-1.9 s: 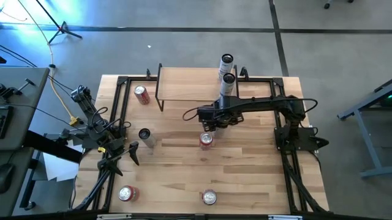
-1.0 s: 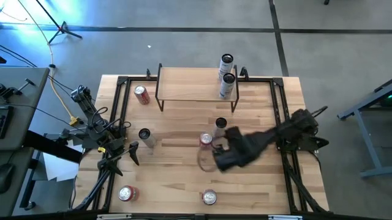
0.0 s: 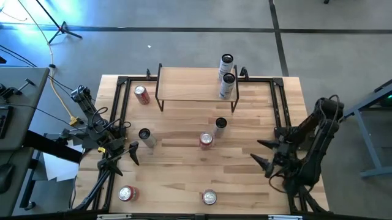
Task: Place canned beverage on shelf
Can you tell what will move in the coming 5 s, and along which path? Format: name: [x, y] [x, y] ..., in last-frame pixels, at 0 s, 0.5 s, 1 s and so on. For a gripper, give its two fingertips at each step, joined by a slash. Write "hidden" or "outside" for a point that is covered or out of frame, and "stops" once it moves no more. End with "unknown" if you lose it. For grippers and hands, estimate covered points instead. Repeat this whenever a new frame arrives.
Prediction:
robot's left gripper: [139, 166]/[124, 176] [139, 166]/[124, 176] [139, 166]/[124, 176] [139, 166]/[124, 176] [146, 130]/[139, 141] [144, 118]/[140, 129] [143, 114]/[142, 130] [155, 119]/[160, 134] [179, 126]/[187, 139] [196, 134]/[207, 145] [198, 138]/[210, 149]
robot's right gripper: [251, 153]/[257, 140] [253, 155]/[255, 144] [254, 159]/[260, 151] [257, 166]/[262, 156] stops

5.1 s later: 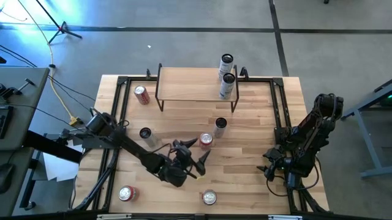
robot's left gripper: [198, 139]/[210, 150] [185, 145]/[198, 155] [177, 148]/[187, 159] [161, 143]/[167, 153] [147, 141]/[143, 150] [143, 154]/[132, 163] [130, 141]/[128, 155] [129, 123]/[138, 135] [139, 122]/[149, 133] [143, 126]/[154, 137] [144, 131]/[151, 138]

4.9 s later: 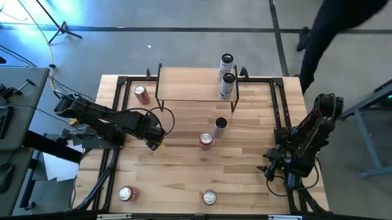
robot's left gripper: [143, 130]/[153, 138] [146, 136]/[150, 143] [157, 133]/[153, 142] [165, 135]/[156, 138] [170, 135]/[160, 140] [172, 133]/[163, 140] [171, 136]/[162, 144] [173, 138]/[163, 147] [168, 140]/[161, 153] [167, 137]/[170, 151] [168, 135]/[172, 148]

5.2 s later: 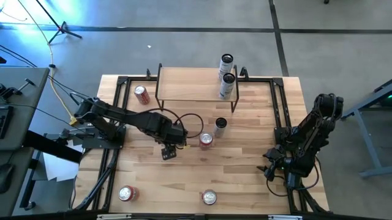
robot's left gripper: [167, 135]/[171, 148] [165, 133]/[170, 146] [166, 134]/[170, 147] [166, 139]/[168, 147] [168, 141]/[162, 148] [170, 143]/[161, 144] [171, 143]/[160, 143] [175, 143]/[161, 144] [170, 147]/[156, 154] [173, 145]/[172, 161] [168, 138]/[175, 151]

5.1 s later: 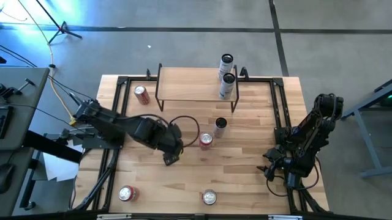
robot's left gripper: [168, 137]/[175, 149] [163, 135]/[169, 147] [163, 136]/[170, 148] [163, 139]/[170, 150] [164, 141]/[171, 152] [165, 144]/[169, 151] [167, 142]/[171, 149] [170, 130]/[174, 138] [168, 118]/[170, 126] [169, 110]/[171, 117] [169, 108]/[171, 116]

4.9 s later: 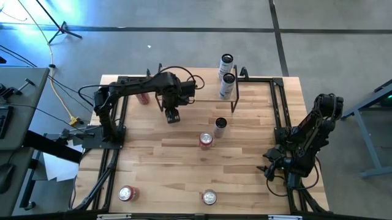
robot's left gripper: [169, 108]/[171, 115] [169, 109]/[171, 119] [168, 107]/[171, 117] [165, 106]/[174, 114] [169, 124]/[181, 127] [170, 133]/[182, 135] [167, 139]/[178, 142] [167, 139]/[179, 141] [166, 132]/[178, 135] [170, 125]/[181, 127] [169, 127]/[180, 129]

